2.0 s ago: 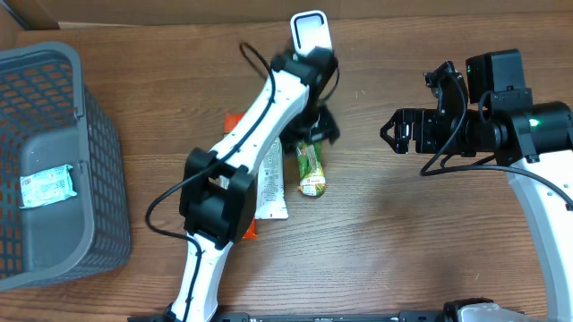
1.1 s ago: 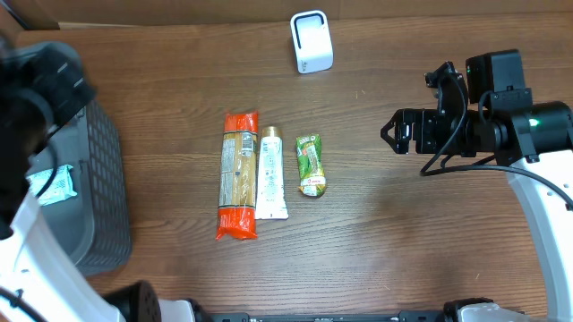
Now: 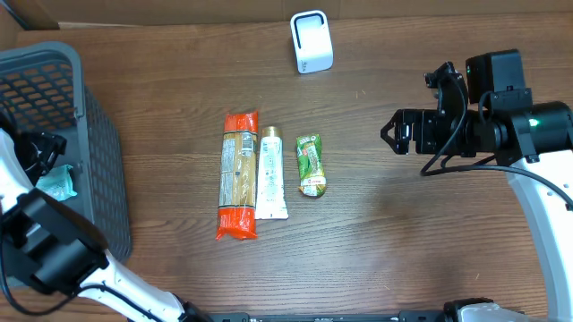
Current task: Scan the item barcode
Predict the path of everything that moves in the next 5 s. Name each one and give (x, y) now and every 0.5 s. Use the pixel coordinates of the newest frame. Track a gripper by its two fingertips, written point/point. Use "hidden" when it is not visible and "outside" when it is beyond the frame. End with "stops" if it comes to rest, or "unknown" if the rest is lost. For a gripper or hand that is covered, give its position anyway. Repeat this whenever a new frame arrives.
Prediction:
teal wipes packet: (50, 185) (49, 186) (50, 195) hidden hidden (186, 75) hidden (340, 186) stops
robot's left gripper: (41, 197)/(58, 157) (55, 194)/(64, 171) (64, 190)/(64, 190) (12, 144)/(12, 144) (99, 105)/(100, 105) (254, 121)/(254, 121) (338, 166)/(338, 166) (323, 179)/(364, 185) (238, 118)/(290, 108) (151, 165)/(205, 140) (111, 216)/(156, 183)
robot's right gripper: (383, 135)/(426, 136) (384, 140)/(427, 142) (384, 140)/(427, 142) (384, 140)/(427, 142) (384, 139)/(427, 141) (384, 139)/(427, 141) (401, 131)/(445, 136) (430, 121)/(473, 136) (416, 127)/(457, 140) (374, 137)/(415, 141) (376, 138)/(418, 141)

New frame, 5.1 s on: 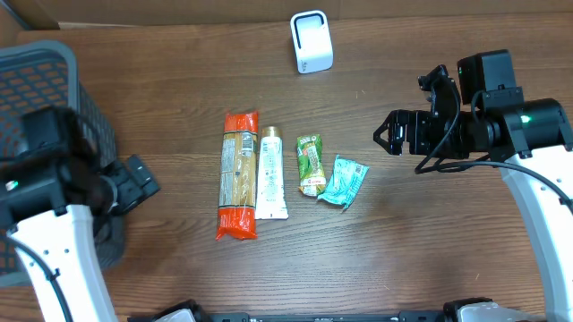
green snack pouch: (311, 165) (311, 165) (311, 165) (311, 165) (311, 165) (311, 165) (311, 167) (313, 172) (312, 178) stops
grey plastic basket: (49, 163) (45, 168) (41, 173) stops
robot's left gripper: (104, 223)/(147, 187) (91, 231)/(134, 196) (72, 233)/(112, 191) (132, 171)/(179, 157) (150, 163)/(192, 148) (153, 151)/(201, 141) stops
robot's right gripper: (376, 138)/(418, 141) (374, 140)/(415, 144) (374, 141)/(416, 143) (358, 139)/(395, 139) (324, 154)/(346, 154) (319, 159)/(340, 159) (320, 169)/(325, 169) (320, 179)/(321, 179) (308, 171)/(324, 167) (317, 150)/(342, 150) (319, 174)/(361, 176)

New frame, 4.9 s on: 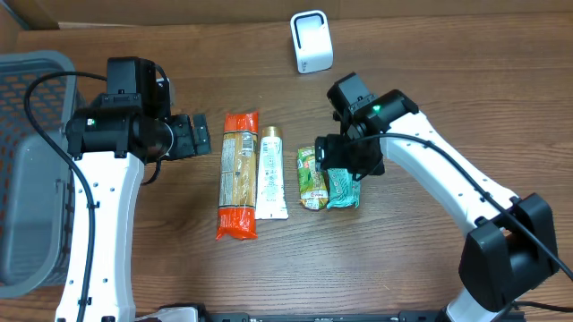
robot's right gripper: (319, 171)/(357, 173) (310, 185)/(353, 184) (302, 194)/(344, 192) (301, 195)/(343, 193) (298, 191)/(339, 190) (296, 185)/(334, 186) (301, 191)/(336, 195) (297, 194)/(332, 197) (299, 193)/(329, 197) (304, 189)/(329, 193) (308, 191)/(309, 191)

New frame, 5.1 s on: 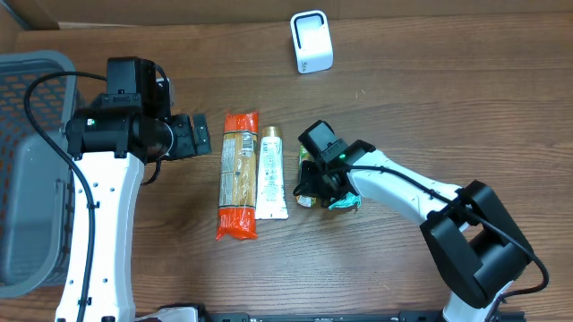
green snack pouch: (309, 176) (307, 155) (315, 150) (325, 150) (336, 150) (336, 93) (336, 35) hidden (324, 21) (325, 21) (313, 29)
robot's right gripper: (307, 192)/(308, 192) (305, 174)/(305, 174) (316, 166)/(316, 165) (329, 163)/(329, 163) (334, 170)/(334, 170) (353, 126)/(354, 126) (359, 80)/(360, 80) (348, 15)/(349, 14) (340, 31)/(341, 31) (342, 32)/(343, 31) (338, 61)/(339, 60)

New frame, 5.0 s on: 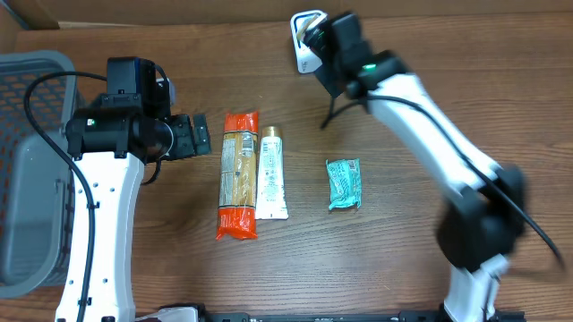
green snack pouch: (313, 29) (439, 89) (479, 148) (483, 152) stops
robot's right gripper: (338, 61)/(339, 60) (434, 108)/(435, 109) (467, 124)/(485, 144) (403, 127)/(434, 148) (342, 176)/(367, 176) (346, 199)/(346, 199) (334, 194)/(338, 194) (335, 169)/(343, 170) (301, 179)/(307, 179) (337, 214)/(341, 214) (340, 136)/(345, 137)

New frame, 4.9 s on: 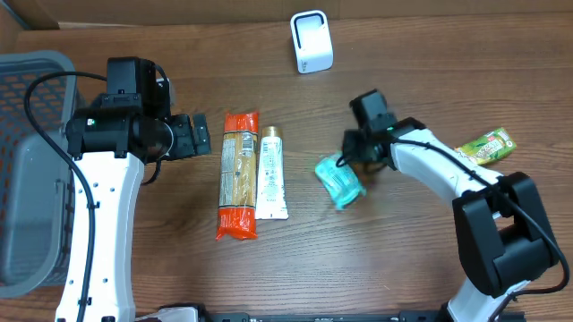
teal wipes packet: (339, 181) (340, 180) (340, 180) (343, 169) (345, 158) (347, 147) (343, 104) (322, 29) (325, 7) (321, 16) (320, 19)
robot's right gripper: (354, 152)/(359, 153) (343, 144)/(374, 151) (348, 176)/(371, 183) (345, 177)/(349, 179) (352, 183)/(352, 183) (365, 147)/(365, 147) (364, 145)/(364, 145) (347, 35)/(347, 35) outside (323, 17)/(323, 17) (323, 16)/(323, 16)

